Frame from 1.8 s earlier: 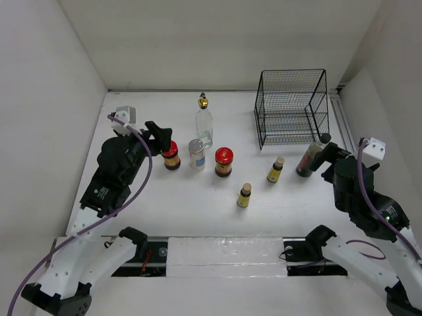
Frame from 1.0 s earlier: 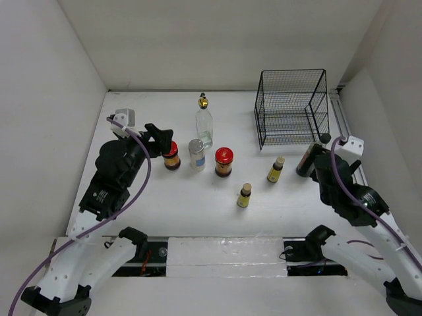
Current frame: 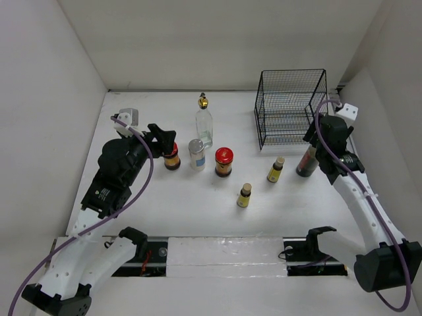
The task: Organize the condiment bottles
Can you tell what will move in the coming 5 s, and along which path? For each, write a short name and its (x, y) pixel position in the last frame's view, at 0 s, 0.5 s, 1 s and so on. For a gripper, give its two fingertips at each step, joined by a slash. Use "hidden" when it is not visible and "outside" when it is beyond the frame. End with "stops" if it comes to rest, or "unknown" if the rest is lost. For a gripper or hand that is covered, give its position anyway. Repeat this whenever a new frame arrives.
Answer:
dark sauce bottle with black cap: (312, 157) (312, 157) (309, 152) (304, 131) (304, 88) (315, 68) (316, 70) (319, 68) (313, 82) (308, 93) (306, 96)
robot's right gripper: (314, 130)/(331, 137) (317, 135)/(331, 141) (318, 138)/(327, 142) (318, 104)/(328, 107) (309, 56)/(318, 58) (328, 35)/(338, 37) (326, 41)/(335, 43) (335, 38)/(343, 41) (324, 54)/(332, 56) (318, 67)/(326, 69) (313, 72)/(322, 74)

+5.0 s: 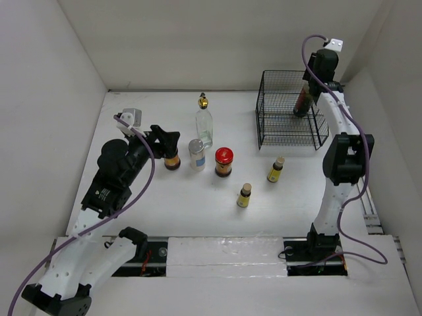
clear glass bottle with gold spout: (204, 124) (204, 124) (204, 124) (204, 124) (205, 119) (206, 107) (244, 84) (284, 62) (286, 63) (283, 63) (276, 86)
robot's left gripper: (159, 131)/(178, 132) (158, 131)/(177, 132) (155, 130)/(170, 129) (154, 130)/(171, 129) stops
robot's right gripper: (312, 72)/(323, 74) (312, 50)/(335, 56) (226, 105)/(235, 98) (197, 116)/(209, 102) (196, 104)/(201, 99) (199, 82)/(206, 79) (274, 12)/(285, 11) (287, 21)/(297, 21) (286, 22)/(296, 22) (282, 25)/(292, 24) (272, 47)/(280, 46)

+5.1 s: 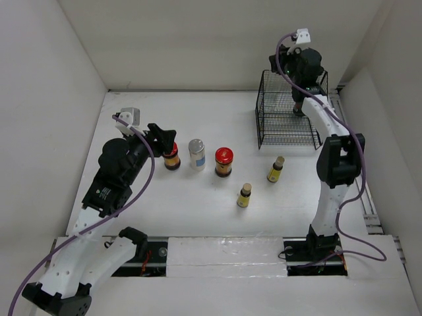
red-lidded sauce jar: (224, 162) (224, 162) (224, 162) (224, 162) (224, 162) (224, 162) (228, 158) (270, 108) (278, 100) (275, 107) (274, 115)
robot's right gripper: (271, 56)/(278, 55) (269, 64)/(283, 62) (275, 44)/(296, 42) (256, 66)/(257, 66) (218, 148)/(237, 137) (217, 162)/(234, 150) (220, 159)/(234, 150) (268, 95)/(287, 93) (274, 90)/(291, 89) (270, 99)/(285, 98) (268, 103)/(287, 103)

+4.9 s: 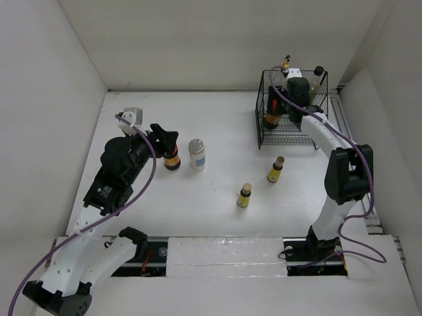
silver-lidded shaker with blue label: (196, 155) (196, 155) (196, 155) (201, 151) (262, 101) (298, 91) (302, 102) (294, 113) hidden (292, 114) (292, 114)
robot's left gripper: (159, 132)/(176, 132) (155, 131)/(172, 130) (150, 132)/(167, 129) (152, 132)/(168, 130) (153, 132)/(170, 130) (154, 132)/(171, 131) (156, 132)/(172, 131) (156, 132)/(172, 131) (156, 132)/(173, 131) (154, 132)/(168, 130) (136, 134)/(154, 128)
robot's right gripper: (268, 105)/(286, 104) (270, 92)/(273, 92) (193, 153)/(208, 138) (191, 149)/(201, 140) (231, 108)/(245, 102) (298, 84)/(314, 86) (302, 84)/(317, 86) (291, 100)/(304, 102) (291, 89)/(309, 91) (195, 129)/(211, 117) (166, 161)/(177, 146)

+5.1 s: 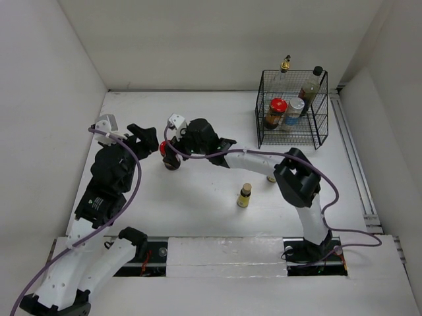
red-lidded sauce jar: (170, 155) (171, 155) (252, 95) (314, 106) (319, 105) (315, 106) (308, 113) stops
small yellow-label bottle: (276, 170) (276, 170) (276, 170) (276, 170) (276, 170) (276, 170) (276, 170) (276, 170) (276, 170) (274, 172) (274, 143)
robot's left gripper: (136, 134)/(154, 128) (139, 134)/(157, 128) (143, 134)/(161, 129) (147, 134)/(165, 129) (147, 134)/(165, 130) (148, 134)/(167, 130) stops
robot's right gripper: (164, 160)/(175, 144) (164, 155)/(174, 143) (249, 89)/(265, 84) (315, 87)/(332, 91) (321, 80)/(338, 85) (315, 88)/(332, 92) (306, 100)/(322, 104) (315, 82)/(325, 86) (266, 141)/(287, 142) (273, 159)/(280, 160) (276, 123)/(284, 124)

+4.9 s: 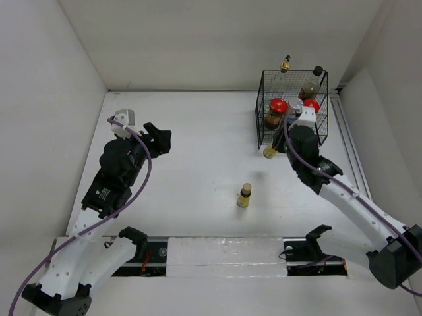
small yellow-label bottle: (274, 147) (277, 124) stops
small yellow-label bottle: (244, 196) (244, 196) (244, 196) (244, 196) (244, 196) (244, 196) (275, 143) (304, 122) (306, 125) (300, 128) (299, 125)
robot's right gripper: (275, 134)/(282, 135) (277, 111)/(284, 113) (269, 115)/(285, 118) (265, 109)/(285, 112) (238, 170)/(257, 160) (237, 186)/(243, 183) (257, 137)/(264, 136) (315, 102)/(322, 104) (308, 110)/(314, 112) (300, 116)/(312, 120) (302, 101)/(324, 109)

